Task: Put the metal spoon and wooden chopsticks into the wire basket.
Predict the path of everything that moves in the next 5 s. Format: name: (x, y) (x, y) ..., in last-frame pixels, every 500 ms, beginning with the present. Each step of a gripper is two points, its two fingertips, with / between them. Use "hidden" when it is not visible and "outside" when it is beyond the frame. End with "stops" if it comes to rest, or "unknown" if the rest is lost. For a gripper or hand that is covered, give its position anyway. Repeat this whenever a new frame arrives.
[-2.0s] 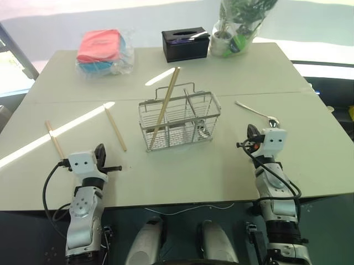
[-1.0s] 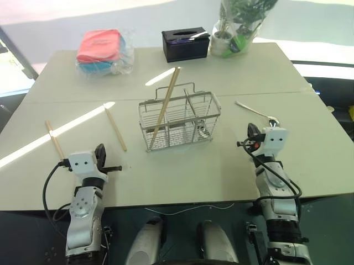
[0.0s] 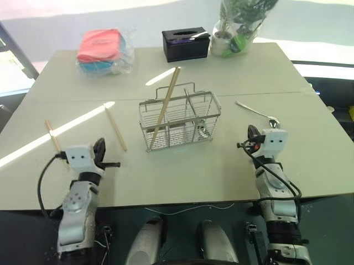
left gripper: (102, 138)/(104, 139) (118, 98)/(121, 100) (144, 99)/(148, 105) (156, 105)/(164, 120) (156, 103)/(167, 124) (157, 103)/(170, 126) (157, 104)/(171, 127) (157, 104)/(171, 128) (158, 103)/(173, 128) (158, 100)/(173, 125) (157, 99)/(174, 123)
right gripper: (249, 125)/(251, 125) (249, 121)/(251, 121) (246, 118)/(250, 118) (245, 113)/(250, 110) (250, 111)/(256, 105) (250, 114)/(258, 102) (248, 117)/(258, 104) (245, 121)/(257, 106) (244, 122)/(257, 105) (245, 119)/(257, 103) (247, 119)/(258, 104)

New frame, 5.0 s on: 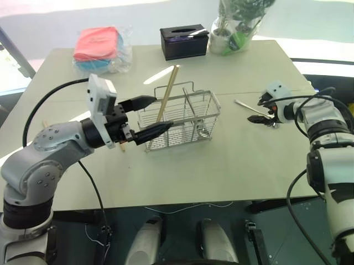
metal spoon: (259, 113) (259, 113) (258, 113) (257, 113) (256, 114) (254, 114) (252, 115) (252, 115) (260, 62) (232, 26) (214, 49)
left gripper: (157, 99)/(174, 123) (154, 99)/(172, 122) (148, 98)/(168, 120) (143, 96)/(165, 117) (139, 92)/(162, 113) (138, 90)/(162, 110) (137, 87)/(161, 107) (136, 82)/(161, 102) (145, 108)/(165, 126) (139, 116)/(157, 135) (135, 118)/(151, 138)
right gripper: (247, 119)/(258, 104) (248, 119)/(256, 105) (240, 119)/(253, 102) (241, 119)/(253, 102) (242, 118)/(254, 100) (244, 117)/(254, 100) (246, 116)/(254, 100) (249, 115)/(254, 100) (260, 66)/(265, 60) (229, 24)/(234, 24) (211, 50)/(215, 50)

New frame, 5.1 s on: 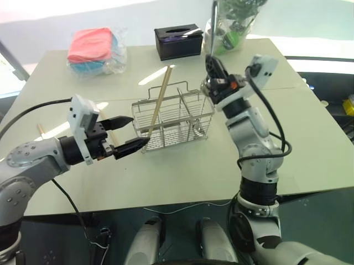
metal spoon: (210, 53) (201, 76) (196, 96) (201, 109) (206, 109) (209, 109) stops
wooden chopstick: (109, 130) (109, 130) (109, 130) (110, 129) (115, 128) (116, 127) (119, 125) stops
wooden chopstick: (50, 149) (50, 149) (50, 149) (51, 148) (56, 145) (58, 143) (60, 140) stops
left gripper: (134, 119)/(150, 139) (134, 118)/(151, 137) (134, 116)/(152, 135) (127, 112)/(147, 128) (97, 106)/(120, 111) (89, 116)/(113, 120) (97, 121)/(121, 124) (99, 122)/(123, 123) (101, 121)/(126, 123) (107, 121)/(124, 122) (113, 121)/(123, 121)
right gripper: (207, 55)/(211, 56) (195, 65)/(204, 66) (187, 67)/(201, 70) (189, 71)/(208, 72) (206, 103)/(213, 99) (211, 138)/(213, 135) (210, 144)/(211, 142) (202, 137)/(203, 134) (196, 130)/(197, 127) (198, 128)/(199, 125) (200, 126)/(201, 123)

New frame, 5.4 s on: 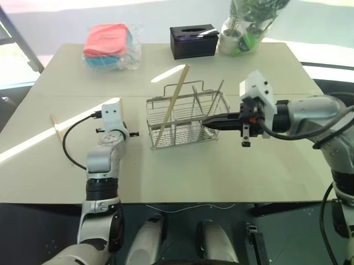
wooden chopstick: (121, 123) (132, 81) (153, 34) (163, 47) (162, 54) (162, 89) (161, 91) stops
left gripper: (118, 120)/(122, 120) (130, 76)/(134, 77) (153, 25)/(157, 28) (160, 57)/(164, 59) (159, 66)/(163, 67) (155, 64)/(169, 70) (128, 42)/(148, 46) (96, 17)/(118, 15) (97, 93)/(103, 93) (52, 135)/(63, 135) (45, 140)/(67, 141)
right gripper: (201, 124)/(202, 122) (205, 116)/(206, 113) (209, 108)/(210, 105) (209, 105)/(210, 103) (208, 103)/(209, 100) (209, 102)/(210, 99) (209, 101)/(210, 99) (209, 101)/(210, 99) (209, 117)/(210, 114) (210, 144)/(211, 141) (211, 142)/(212, 139)

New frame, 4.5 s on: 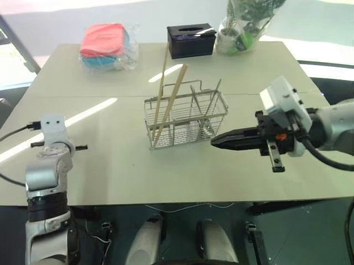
wooden chopstick: hidden (65, 139) (71, 136) (84, 130) (96, 126) (104, 123) (108, 121) (109, 121) (109, 122) (102, 78) (135, 41)
left gripper: (52, 135)/(63, 135) (45, 140)/(67, 141) (52, 136)/(76, 136) (51, 132)/(76, 130) (65, 125)/(89, 123) (89, 113)/(113, 111) (95, 120)/(118, 119) (97, 121)/(116, 121) (104, 121)/(111, 121) (101, 88)/(105, 88) (133, 49)/(137, 50)
right gripper: (210, 144)/(211, 141) (211, 142)/(212, 139) (211, 140)/(212, 137) (211, 138)/(212, 135) (211, 137)/(212, 134) (210, 136)/(211, 133) (210, 135)/(211, 132) (210, 131)/(211, 129) (212, 129)/(213, 126) (211, 127)/(212, 124) (210, 123)/(211, 120)

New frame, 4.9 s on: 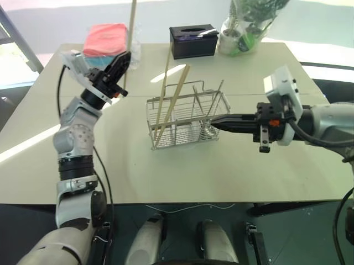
wooden chopstick: (163, 92) (161, 92) (161, 92) (160, 92) (156, 92) (154, 92) (155, 92) (155, 92) (161, 92) stops
wooden chopstick: (129, 41) (157, 40) (170, 47) (179, 53) (177, 58) (177, 59) (170, 102) (170, 102) (176, 102) stops
left gripper: (127, 51)/(131, 53) (157, 38)/(160, 39) (168, 52)/(171, 53) (176, 63)/(179, 65) (173, 68)/(177, 70) (173, 68)/(176, 71) (168, 62)/(180, 70) (107, 10)/(131, 13) (108, 89)/(112, 90) (101, 119)/(103, 120) (101, 129)/(103, 129)
right gripper: (210, 124)/(211, 121) (211, 120)/(212, 118) (212, 119)/(214, 117) (213, 118)/(215, 116) (213, 118)/(215, 116) (213, 118)/(215, 116) (213, 118)/(215, 116) (217, 118)/(218, 116) (236, 101)/(238, 99) (261, 105)/(263, 104) (253, 118)/(255, 116)

